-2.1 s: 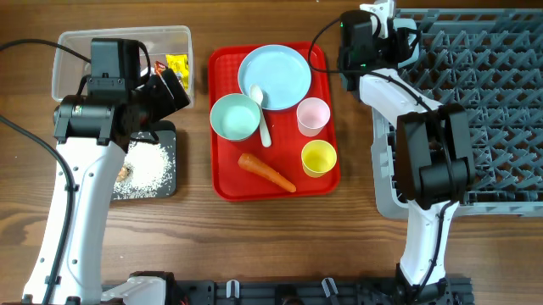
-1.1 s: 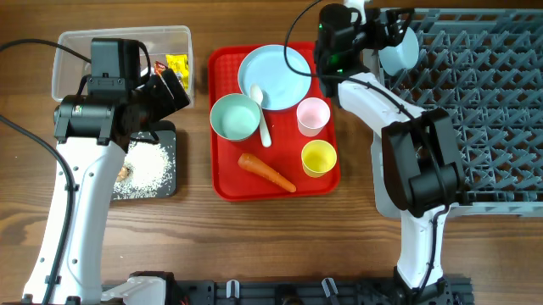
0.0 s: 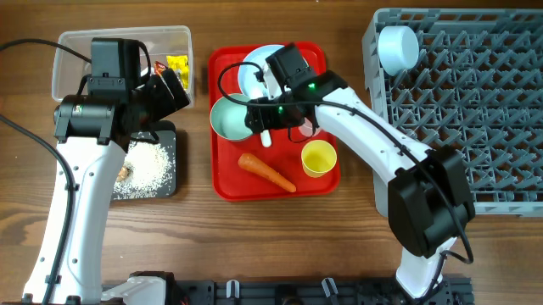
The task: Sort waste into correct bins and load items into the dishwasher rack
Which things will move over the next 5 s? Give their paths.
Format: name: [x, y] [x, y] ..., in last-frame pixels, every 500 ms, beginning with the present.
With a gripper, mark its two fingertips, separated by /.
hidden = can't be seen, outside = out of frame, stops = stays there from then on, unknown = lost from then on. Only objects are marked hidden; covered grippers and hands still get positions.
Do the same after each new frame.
orange carrot: [266, 173] [266, 173] [266, 173] [266, 171] [244, 162] [171, 156] [113, 157] [109, 154] [116, 146] [121, 142] [120, 141]
robot's left gripper: [137, 111]/[179, 90] [139, 108]/[181, 86] [249, 152]/[269, 146] [265, 179]/[285, 167] [264, 176]/[267, 174] [147, 152]/[150, 148] [121, 156]/[122, 151] [111, 159]/[114, 150] [97, 150]/[103, 131] [133, 123]/[147, 107] [226, 135]/[245, 130]
robot's right gripper: [247, 123]/[273, 119] [388, 63]/[430, 69] [449, 80]/[496, 95] [446, 84]/[492, 98] [444, 85]/[491, 99] [443, 85]/[489, 98] [442, 87]/[488, 101] [438, 90]/[483, 104] [437, 90]/[482, 104] [435, 90]/[480, 104] [431, 90]/[475, 102]

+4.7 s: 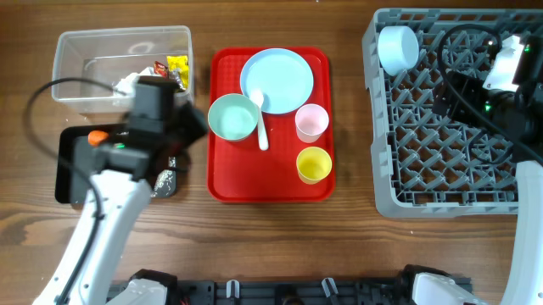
mint green bowl: [232, 117] [232, 117] [232, 117] [232, 117] [232, 117] [230, 119] [263, 91] [376, 68] [459, 64] [445, 64] [445, 68]
robot's left gripper: [185, 126]/[203, 116] [233, 138]/[252, 133] [243, 119]/[258, 115] [185, 109]/[208, 99] [131, 117]/[171, 91] stops
robot's right gripper: [435, 90]/[479, 104] [431, 90]/[475, 102] [430, 89]/[475, 101] [368, 68]/[407, 66] [245, 106]/[266, 105] [245, 124]/[256, 124] [261, 116]/[261, 116] [466, 78]/[467, 78] [457, 73]/[457, 73] [454, 62]/[455, 62] [448, 69]/[448, 69]

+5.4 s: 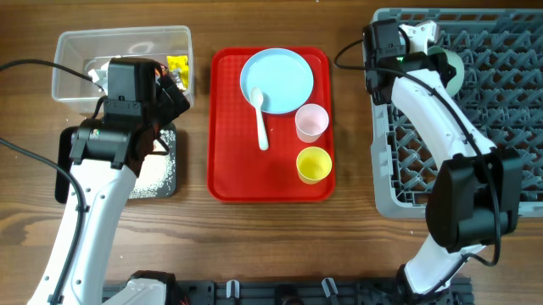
mint green bowl: [445, 72] [427, 80] [408, 91] hidden hidden [404, 95] stops
white spoon: [260, 119] [260, 119] [260, 119] [260, 119] [260, 119] [260, 119] [260, 119] [260, 119] [260, 119] [260, 119] [310, 115]
robot's right gripper: [454, 72]/[454, 72] [434, 84]/[436, 83] [395, 106]/[426, 91] [383, 92]/[425, 83] [315, 96]/[350, 91] [299, 86]/[331, 80] [240, 114]/[265, 108] [250, 130]/[275, 127] [251, 127]/[271, 125] [259, 125]/[260, 125] [287, 97]/[288, 96]

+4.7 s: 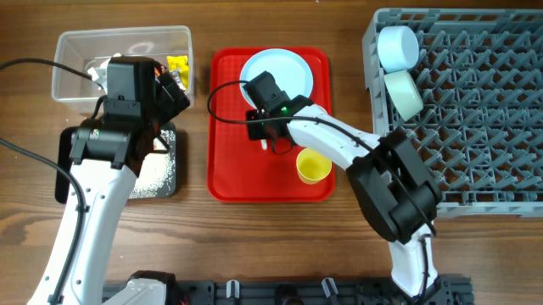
light blue bowl: [398, 49] [398, 49] [398, 49] [398, 49] [389, 63] [385, 71] [385, 71] [385, 71] [385, 71] [385, 71] hidden
mint green bowl: [404, 95] [404, 95] [404, 95] [404, 95] [402, 108] [403, 116] [403, 116] [403, 116] hidden hidden hidden
white spoon: [260, 119] [357, 125] [477, 170] [480, 192] [477, 210] [490, 208] [490, 208] [490, 208] hidden [490, 208] [490, 208]
robot's left gripper: [131, 114]/[171, 88] [131, 114]/[171, 88] [131, 114]/[171, 88] [131, 114]/[171, 88] [131, 114]/[171, 88] [131, 114]/[171, 88] [131, 114]/[171, 88] [131, 114]/[171, 88] [131, 114]/[171, 88] [133, 113]/[173, 87] [177, 102]/[212, 84]
robot's right gripper: [259, 126]/[260, 126] [384, 107]/[386, 107] [479, 175]/[480, 176] [480, 191]/[480, 192] [473, 165]/[487, 208] [443, 107]/[468, 138] [433, 111]/[457, 140] [422, 114]/[453, 128] [342, 133]/[382, 122] [320, 113]/[364, 111] [314, 64]/[358, 60]

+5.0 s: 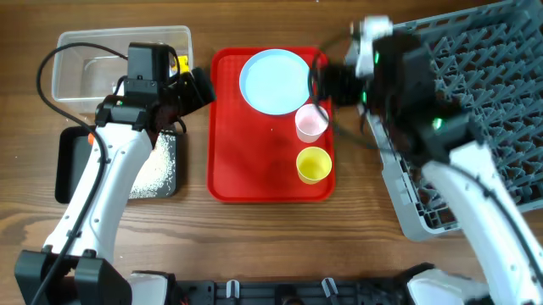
light blue plate: [277, 81] [277, 81] [277, 81] [277, 62] [320, 30] hidden [485, 19] [462, 35] [442, 49] [438, 66] [441, 68]
robot's left gripper: [177, 102]/[212, 84] [177, 123]/[214, 104] stops
robot's right gripper: [314, 64]/[358, 60] [297, 47]/[323, 46] [301, 78]/[312, 77] [304, 81]/[304, 81] [355, 19]/[355, 19] [532, 21]/[533, 21] [504, 46]/[504, 46] [478, 18]/[478, 18] [478, 28]/[479, 27] [454, 35]/[493, 17] [424, 58]/[478, 54]

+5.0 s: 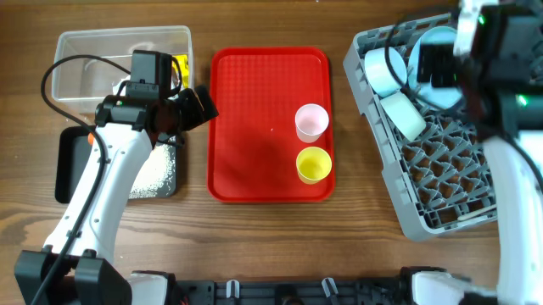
light blue bowl: [385, 71] [385, 71] [385, 71] [385, 71] [395, 55] [402, 42] stops
mint green bowl: [403, 116] [403, 116] [403, 116] [403, 116] [403, 101] [404, 88] stops
white spoon: [490, 208] [490, 208] hidden [490, 208] [468, 204] [450, 199] [443, 197] stops
light blue plate: [441, 68] [441, 68] [441, 68] [441, 68] [449, 59] [455, 52] stops
robot's left gripper: [177, 125]/[214, 106] [176, 125]/[214, 106] [177, 125]/[214, 106] [176, 125]/[214, 106] [176, 125]/[214, 106] [177, 125]/[214, 106] [185, 120]/[219, 103] [263, 126]/[299, 124] [268, 118]/[303, 117] [264, 93]/[301, 92] [282, 113]/[310, 119]
robot's right gripper: [424, 58]/[478, 54] [461, 175]/[501, 206] [443, 187]/[470, 233] [419, 192]/[436, 236] [408, 177]/[430, 216] [426, 123]/[464, 156] [390, 121]/[434, 131] [390, 114]/[435, 123] [390, 114]/[435, 123] [388, 113]/[432, 122] [387, 116]/[431, 126]

